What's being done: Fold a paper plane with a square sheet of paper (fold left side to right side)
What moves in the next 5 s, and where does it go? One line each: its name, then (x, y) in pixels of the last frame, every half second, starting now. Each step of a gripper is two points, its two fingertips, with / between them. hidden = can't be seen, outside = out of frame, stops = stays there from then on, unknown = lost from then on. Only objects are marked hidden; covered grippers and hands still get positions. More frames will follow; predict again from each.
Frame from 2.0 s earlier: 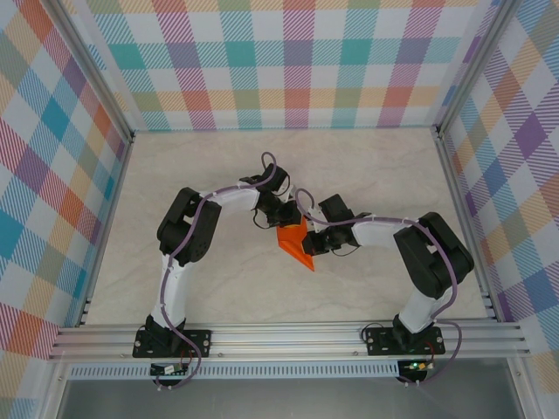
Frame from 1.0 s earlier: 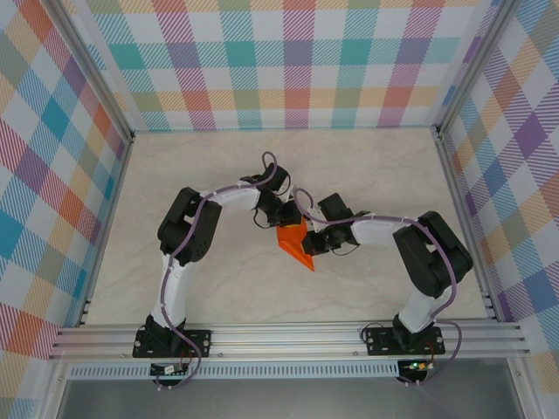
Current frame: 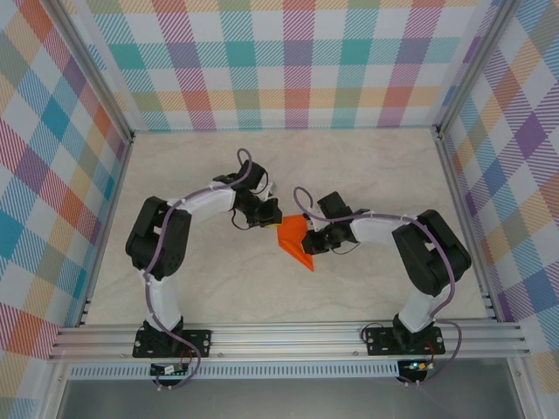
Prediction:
robot's left gripper: (280, 224)/(281, 224) (291, 237)/(292, 237) (294, 243)/(294, 242) (291, 247)/(292, 247) (292, 248)/(292, 248) (292, 248)/(292, 248) (292, 248)/(292, 248) (292, 248)/(292, 248) (291, 247)/(291, 247) stops
robot's right gripper: (304, 250)/(304, 250) (304, 250)/(304, 250) (304, 250)/(304, 250) (304, 250)/(304, 250) (304, 238)/(312, 236) (298, 259)/(301, 259) (299, 263)/(302, 263) (302, 266)/(303, 266) (317, 275)/(318, 275) (305, 260)/(305, 260) (309, 266)/(309, 266)

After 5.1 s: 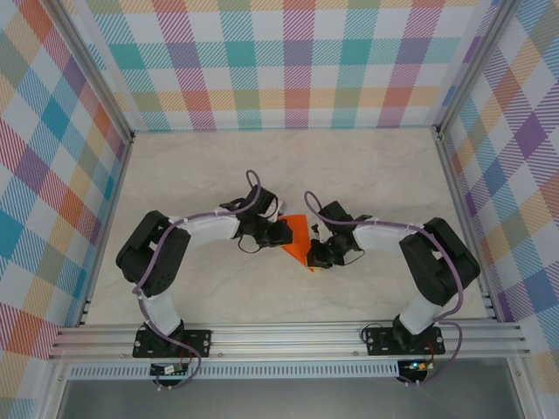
robot's left gripper: (290, 243)/(292, 242) (302, 260)/(302, 260) (302, 261)/(302, 261) (297, 258)/(297, 258) (284, 247)/(284, 247) (270, 240)/(271, 240) (257, 240)/(265, 236) (278, 240)/(288, 235) (286, 236)/(293, 232) (289, 229)/(296, 225) (288, 226)/(296, 221)
robot's right gripper: (309, 266)/(309, 266) (309, 266)/(309, 266) (309, 266)/(309, 266) (309, 266)/(309, 266) (310, 266)/(310, 266) (309, 266)/(309, 266) (309, 247)/(320, 247) (312, 248)/(323, 248) (305, 246)/(320, 243) (294, 259)/(308, 250) (298, 256)/(308, 251)

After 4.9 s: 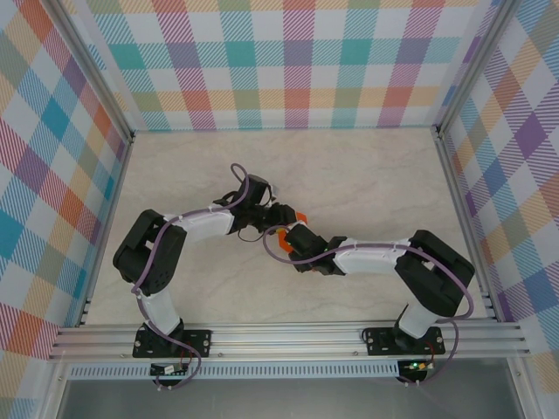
robot's left gripper: (289, 226)/(297, 221) (277, 218)/(287, 212) (255, 216)/(267, 207) (274, 243)/(285, 235) (285, 242)/(292, 238) stops
robot's right gripper: (297, 257)/(308, 250) (301, 255)/(306, 252) (300, 257)/(304, 255) (300, 258)/(304, 256) (301, 258)/(304, 256) (299, 260)/(305, 257) (307, 265)/(314, 262) (308, 267)/(313, 265) (309, 269)/(311, 268) (306, 272)/(312, 269) (304, 250)/(313, 249)

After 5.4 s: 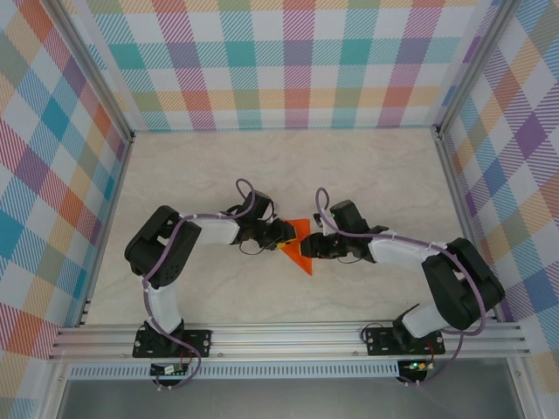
robot's right gripper: (299, 251)/(307, 251) (294, 255)/(305, 253) (298, 257)/(302, 256) (301, 256)/(302, 255) (303, 256)/(304, 256) (302, 254)/(303, 255) (301, 255)/(304, 255) (305, 241)/(312, 243) (304, 235)/(309, 237) (306, 241)/(306, 241) (310, 243)/(310, 243)

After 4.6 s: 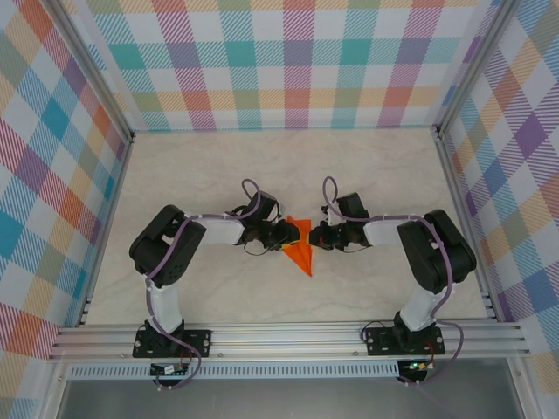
robot's left gripper: (294, 243)/(300, 240) (294, 243)/(300, 240) (294, 243)/(300, 240) (294, 243)/(300, 239) (308, 230)/(311, 228) (307, 235)/(310, 233) (304, 238)/(307, 237) stops
robot's right gripper: (308, 242)/(308, 242) (310, 243)/(310, 243) (311, 243)/(311, 243) (311, 243)/(312, 243) (311, 244)/(311, 244) (311, 244)/(311, 244) (311, 244)/(311, 244) (310, 243)/(313, 244) (305, 252)/(307, 252) (301, 262)/(303, 262) (303, 264)/(305, 265)

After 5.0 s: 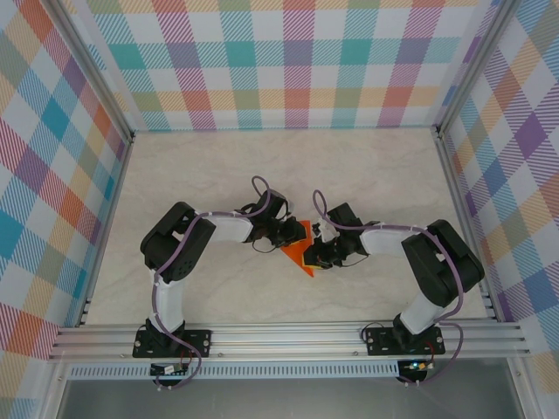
robot's left gripper: (303, 240)/(306, 239) (303, 240)/(306, 239) (303, 240)/(306, 239) (303, 240)/(306, 239) (303, 241)/(306, 239) (303, 241)/(306, 239) (303, 241)/(306, 239) (301, 240)/(305, 238) (296, 228)/(299, 227) (281, 205)/(285, 203) (296, 231)/(299, 230)
robot's right gripper: (303, 264)/(305, 265) (304, 266)/(306, 266) (305, 267)/(307, 268) (306, 270)/(308, 270) (309, 274)/(311, 274) (313, 280)/(316, 280) (309, 271)/(310, 271) stops

